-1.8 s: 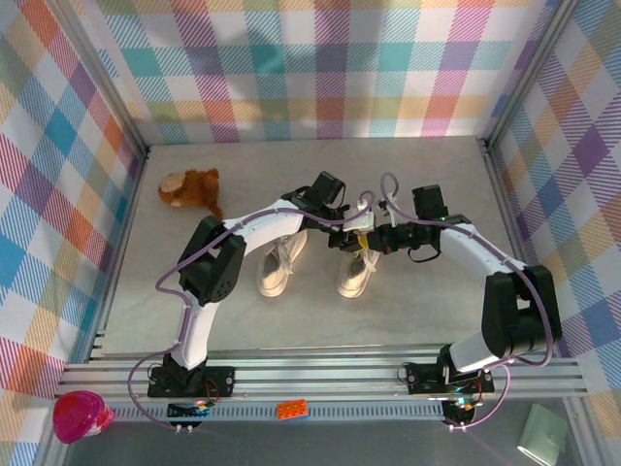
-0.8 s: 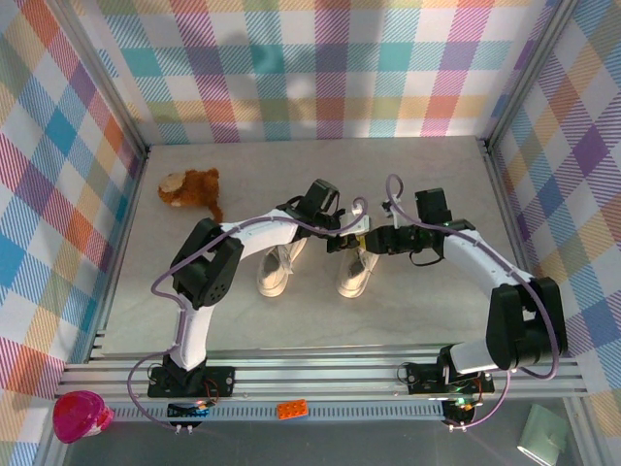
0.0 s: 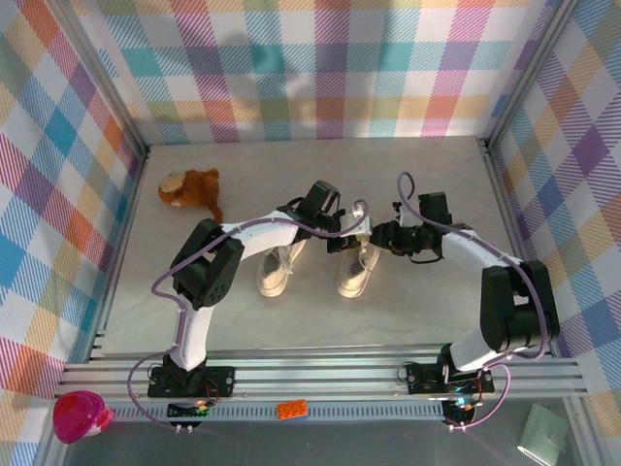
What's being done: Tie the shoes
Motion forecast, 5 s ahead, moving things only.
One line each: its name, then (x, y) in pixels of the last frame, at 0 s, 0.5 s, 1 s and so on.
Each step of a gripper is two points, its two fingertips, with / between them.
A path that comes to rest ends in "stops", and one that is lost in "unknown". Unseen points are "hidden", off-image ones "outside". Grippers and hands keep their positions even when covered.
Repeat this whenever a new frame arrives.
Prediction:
robot's left gripper: (364, 241)/(365, 242) (364, 241)/(364, 242) (361, 243)/(361, 244) (361, 237)/(362, 246) (348, 226)/(349, 245) (335, 219)/(337, 239) (344, 230)/(344, 251) (344, 234)/(343, 254) (344, 245)/(344, 246) (347, 263)/(347, 264) (361, 264)/(361, 265)
robot's right gripper: (367, 239)/(374, 243) (363, 238)/(370, 242) (361, 241)/(362, 241) (366, 242)/(366, 242) (368, 245)/(368, 245) (368, 243)/(368, 243) (368, 243)/(368, 243) (368, 243)/(368, 243) (368, 241)/(369, 241) (367, 237)/(367, 237) (359, 232)/(360, 232)

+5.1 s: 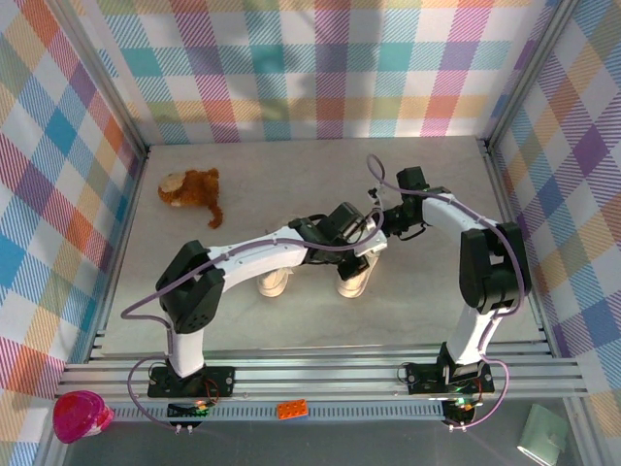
robot's left gripper: (365, 267)/(365, 267) (364, 262)/(372, 276) (350, 225)/(361, 237) (349, 217)/(358, 220) (357, 229)/(365, 230) (360, 230)/(368, 231) (360, 235)/(367, 235) (359, 229)/(366, 229) (361, 241)/(369, 243) (355, 237)/(355, 237) (351, 237)/(352, 237)
robot's right gripper: (358, 233)/(359, 233) (357, 230)/(364, 231) (367, 222)/(382, 222) (372, 259)/(387, 261) (366, 261)/(378, 263) (369, 261)/(373, 262) (369, 260)/(370, 260) (369, 259)/(370, 259) (369, 260)/(370, 260) (368, 256)/(369, 256) (367, 254)/(368, 254)

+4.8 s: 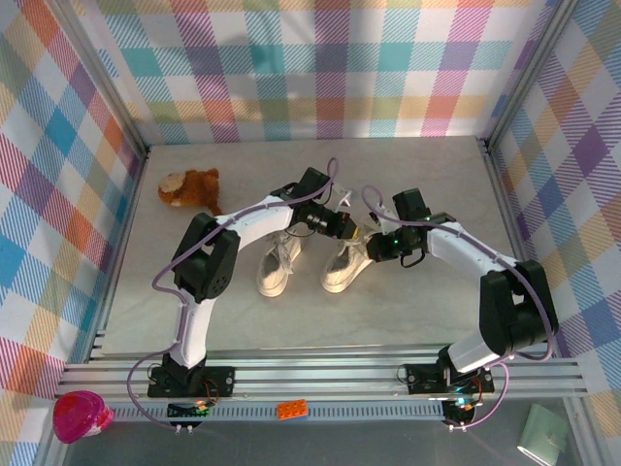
robot's left gripper: (355, 234)/(356, 234) (340, 226)/(349, 227) (320, 258)/(325, 259) (336, 280)/(342, 282) (320, 228)/(330, 229) (344, 232)/(353, 231) (348, 237)/(355, 234) (340, 238)/(346, 233) (353, 241)/(357, 237) stops

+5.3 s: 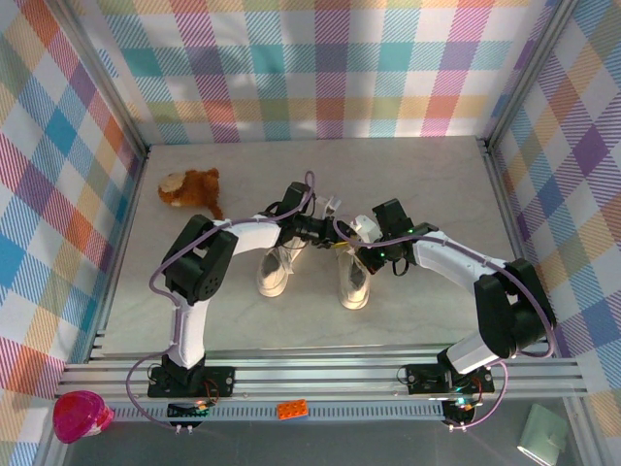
robot's left gripper: (351, 241)/(355, 239) (346, 239)/(347, 238) (346, 235)/(346, 235) (343, 233)/(347, 232) (340, 223)/(347, 222) (354, 234)/(361, 233) (357, 236)/(359, 236) (351, 235)/(351, 235) (346, 231)/(346, 231) (346, 230)/(347, 229) (347, 235)/(347, 235)
robot's right gripper: (360, 257)/(360, 257) (360, 257)/(361, 257) (361, 256)/(361, 256) (364, 259)/(364, 259) (364, 260)/(364, 260) (363, 261)/(364, 260) (363, 261)/(363, 260) (363, 260)/(364, 259) (361, 259)/(372, 251) (371, 256)/(383, 256) (366, 259)/(372, 260)

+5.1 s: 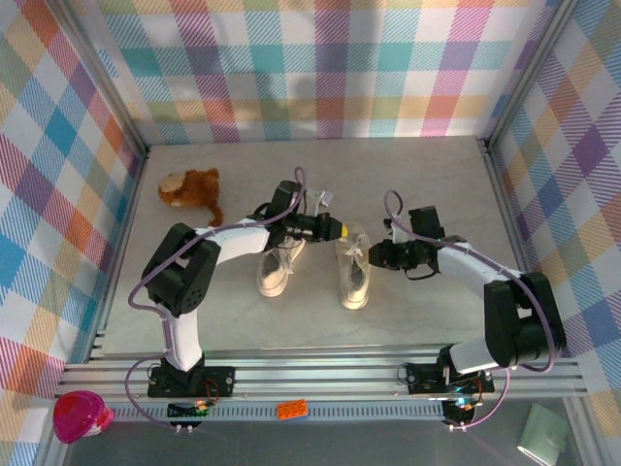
robot's left gripper: (347, 234)/(347, 233) (345, 232)/(345, 232) (346, 240)/(347, 240) (340, 246)/(341, 246) (334, 251)/(335, 251) (337, 249)/(337, 249) stops
robot's right gripper: (367, 258)/(370, 259) (373, 255)/(373, 255) (369, 255)/(370, 255) (376, 260)/(376, 261) (378, 264)/(378, 264) (366, 262)/(371, 263) (372, 247)/(380, 249) (377, 256)/(381, 258) (359, 252)/(363, 253) (355, 254)/(362, 255) (351, 256)/(356, 257)

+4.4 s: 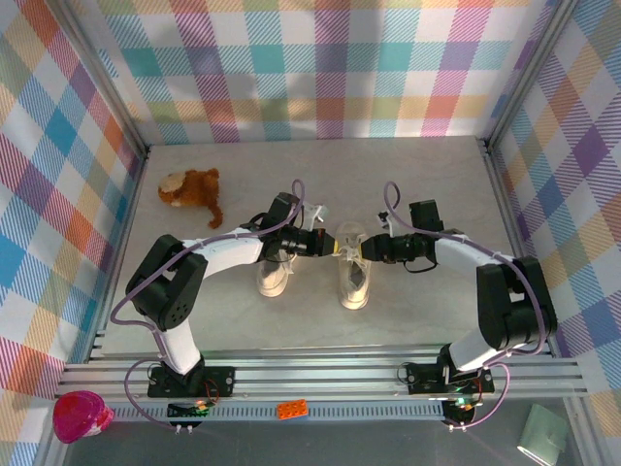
robot's left gripper: (337, 249)/(338, 249) (339, 251)/(339, 251) (340, 253)/(340, 253) (339, 252)/(340, 252) (341, 247)/(341, 247) (339, 253)/(339, 253) (335, 254)/(341, 256) (332, 240)/(339, 244) (346, 252)/(348, 254) (350, 255)/(351, 255) (348, 259)/(348, 259)
robot's right gripper: (357, 253)/(362, 254) (351, 257)/(357, 258) (356, 252)/(356, 252) (364, 256)/(365, 256) (360, 253)/(362, 253) (356, 249)/(362, 248) (358, 250)/(369, 252) (372, 250)/(381, 254) (357, 257)/(364, 261) (354, 251)/(363, 256) (349, 254)/(354, 257)

